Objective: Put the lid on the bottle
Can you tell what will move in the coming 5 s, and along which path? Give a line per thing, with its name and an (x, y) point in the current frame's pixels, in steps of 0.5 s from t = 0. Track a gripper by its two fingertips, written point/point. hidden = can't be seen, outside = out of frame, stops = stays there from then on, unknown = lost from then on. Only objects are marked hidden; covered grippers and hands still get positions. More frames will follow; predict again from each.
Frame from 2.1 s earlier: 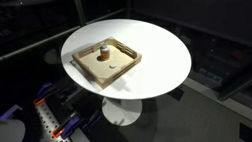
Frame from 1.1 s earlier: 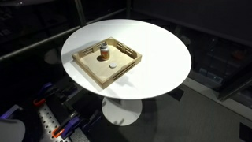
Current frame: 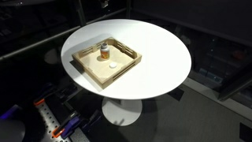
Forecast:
gripper: (104, 17)/(81, 12) (112, 28)/(89, 24) (112, 29)/(90, 25) (118, 33)/(97, 31) (117, 47)/(99, 46) (119, 57)/(102, 57) (120, 61)/(104, 61) (121, 61)/(106, 62) (121, 61)/(107, 62) (121, 63)/(108, 64) (120, 65)/(109, 65)

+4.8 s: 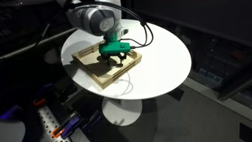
white bottle lid: (113, 65) (115, 64) (117, 62) (118, 58) (116, 48) (110, 42) (109, 40) (108, 41) (107, 42) stops
gripper: (120, 64)/(109, 65) (118, 65)/(111, 65) (119, 65)/(113, 65) (122, 58)/(115, 59) (120, 47)/(113, 48) (113, 42)/(106, 42) (112, 41)/(105, 41) (112, 41)/(105, 41) (111, 42)/(104, 42) stops

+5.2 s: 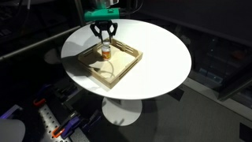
gripper: (110, 43)/(103, 43) (110, 43)/(103, 43) (109, 44)/(102, 44) (110, 43)/(103, 44) (110, 44)/(103, 44) (110, 44)/(102, 44) (113, 42)/(98, 42) (113, 40)/(98, 41) (112, 39)/(96, 36) (108, 37)/(92, 31) (105, 34)/(89, 26)

